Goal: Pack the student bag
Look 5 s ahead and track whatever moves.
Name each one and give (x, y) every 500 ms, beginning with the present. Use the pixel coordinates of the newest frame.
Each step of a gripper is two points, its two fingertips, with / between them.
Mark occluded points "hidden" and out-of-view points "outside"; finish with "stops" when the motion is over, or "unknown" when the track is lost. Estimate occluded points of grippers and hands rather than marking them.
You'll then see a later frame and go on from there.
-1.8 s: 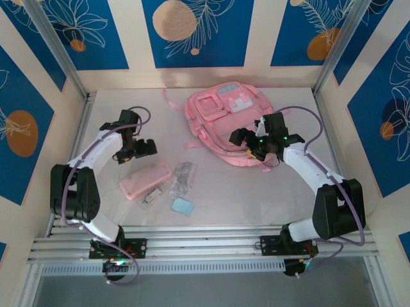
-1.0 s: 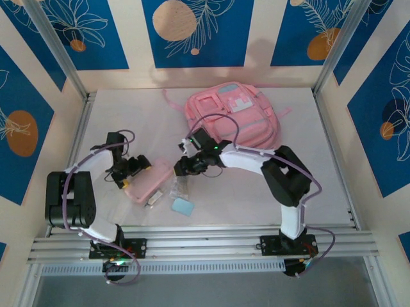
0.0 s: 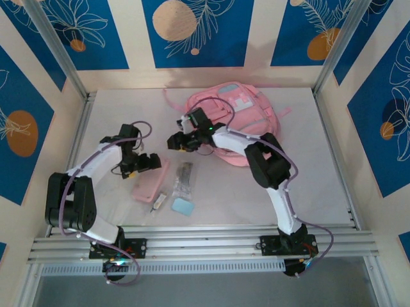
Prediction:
pink pencil case: (151, 180) (151, 180) (152, 179) (154, 175) (156, 172) (168, 164) (187, 153) (212, 145) (238, 138) (278, 142) (285, 142)
robot's left gripper: (136, 174)/(157, 168) (143, 170)/(165, 172) (144, 172)/(165, 175) (146, 174)/(166, 178) (146, 175)/(165, 180) (164, 142)/(182, 146) (186, 144)/(202, 152) (192, 142)/(207, 151) (201, 132)/(219, 142) (229, 129)/(243, 144) (227, 131)/(241, 145)
robot's right gripper: (167, 148)/(175, 149) (182, 135)/(196, 138) (185, 139)/(199, 142) (184, 139)/(199, 142) (185, 140)/(199, 143) (195, 135)/(209, 138) (200, 131)/(210, 134) (202, 135)/(206, 137) (235, 128)/(238, 131) (294, 137)/(296, 142) (300, 136)/(301, 142)

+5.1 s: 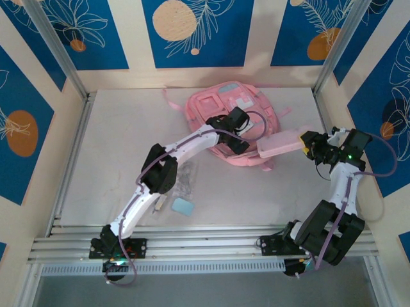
pink pencil case: (284, 142) (292, 139) (294, 135) (265, 121) hidden hidden hidden hidden hidden hidden hidden
robot's left gripper: (228, 131)/(242, 146) (238, 141)/(238, 141) (234, 116)/(234, 115) (233, 109)/(234, 109) (234, 104)/(234, 104) (233, 100)/(233, 99) (231, 104)/(231, 104) (195, 121)/(215, 121) (173, 169)/(195, 171) (175, 181)/(196, 185) (176, 181)/(191, 184)
robot's right gripper: (300, 136)/(301, 141) (306, 135)/(307, 140) (314, 132)/(315, 138) (271, 117)/(273, 122) (240, 105)/(241, 109) (234, 99)/(237, 117) (246, 116)/(257, 133) (251, 129)/(264, 144) (229, 140)/(245, 152) (223, 142)/(240, 153) (224, 141)/(240, 152)

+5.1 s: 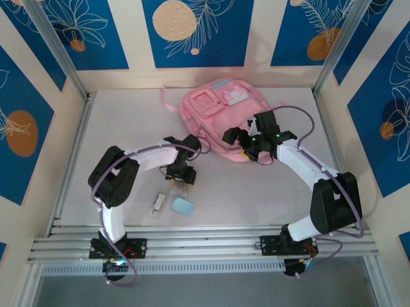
clear plastic stationery packet: (182, 180) (186, 159) (206, 142) (236, 142) (266, 143) (290, 148) (290, 146) (288, 146) (268, 136) hidden hidden
robot's left gripper: (176, 180)/(189, 183) (181, 160)/(191, 162) (202, 144)/(209, 146) (206, 143)/(219, 148) (211, 129)/(229, 137) (230, 128)/(245, 141) (231, 132)/(238, 140) (236, 135)/(236, 135) (234, 115)/(235, 115) (240, 113)/(240, 113) (240, 109)/(241, 108)
robot's right gripper: (224, 141)/(240, 152) (222, 138)/(237, 148) (217, 127)/(225, 134) (211, 132)/(212, 133) (261, 124)/(261, 125) (303, 141)/(303, 142) (303, 140)/(303, 141) (301, 139)/(301, 140) (277, 128)/(277, 129) (236, 111)/(236, 112) (230, 107)/(233, 117)

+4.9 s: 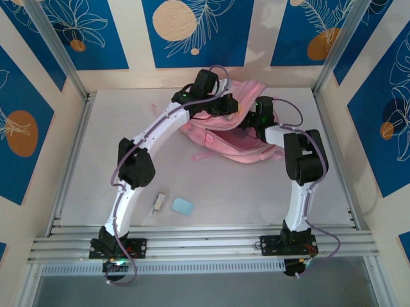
robot's left gripper: (240, 110)/(240, 110) (241, 110)/(241, 110) (241, 112)/(241, 112) (242, 113)/(242, 113) (242, 113)/(242, 113) (242, 113)/(242, 113) (243, 114)/(244, 114) (243, 113)/(243, 113) (243, 114)/(243, 114) (217, 123)/(226, 121) (194, 125)/(202, 120)
robot's right gripper: (227, 107)/(229, 114) (259, 114)/(265, 126) (258, 131)/(265, 140) (246, 128)/(252, 137) (232, 115)/(235, 119) (248, 124)/(252, 130) (230, 121)/(232, 124) (226, 121)/(229, 124) (249, 129)/(254, 135) (251, 138)/(260, 147) (221, 146)/(228, 153)

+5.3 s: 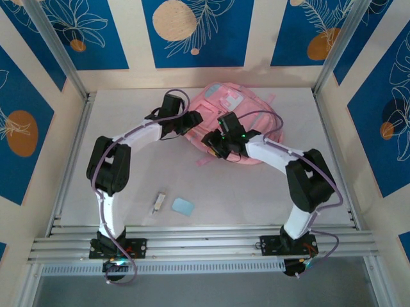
robot's left gripper: (194, 127)/(202, 121) (192, 132)/(201, 126) (192, 132)/(200, 127) (194, 130)/(202, 124) (201, 121)/(201, 121) (201, 121)/(201, 121) (203, 125)/(203, 125) (204, 127)/(204, 127) (205, 125)/(205, 125) (203, 125)/(203, 124) (201, 122)/(201, 121)
robot's right gripper: (204, 143)/(211, 149) (200, 141)/(206, 147) (205, 144)/(210, 148) (207, 144)/(208, 144) (213, 150)/(214, 150) (220, 159)/(224, 161) (206, 143)/(212, 147) (208, 143)/(210, 145) (212, 145)/(213, 145) (228, 167)/(229, 167) (224, 162)/(226, 163)

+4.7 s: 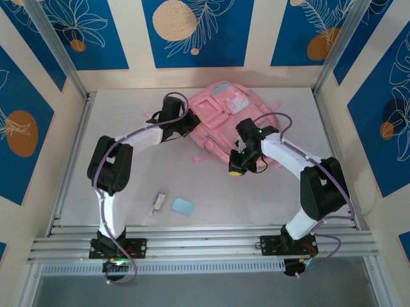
robot's left gripper: (200, 122)/(200, 122) (203, 124)/(203, 124) (207, 123)/(207, 123) (209, 125)/(209, 125) (209, 126)/(209, 125) (209, 124)/(209, 124) (208, 124)/(208, 124) (204, 123)/(204, 123) (204, 122)/(204, 122) (203, 122)/(203, 122) (203, 114)/(203, 114)
robot's right gripper: (231, 173)/(232, 173) (214, 149)/(221, 152) (206, 141)/(215, 144) (220, 143)/(223, 144) (221, 143)/(223, 144) (230, 145)/(231, 146) (247, 153)/(249, 155) (242, 150)/(248, 154) (237, 157)/(244, 159) (238, 159)/(238, 159) (242, 158)/(243, 158)

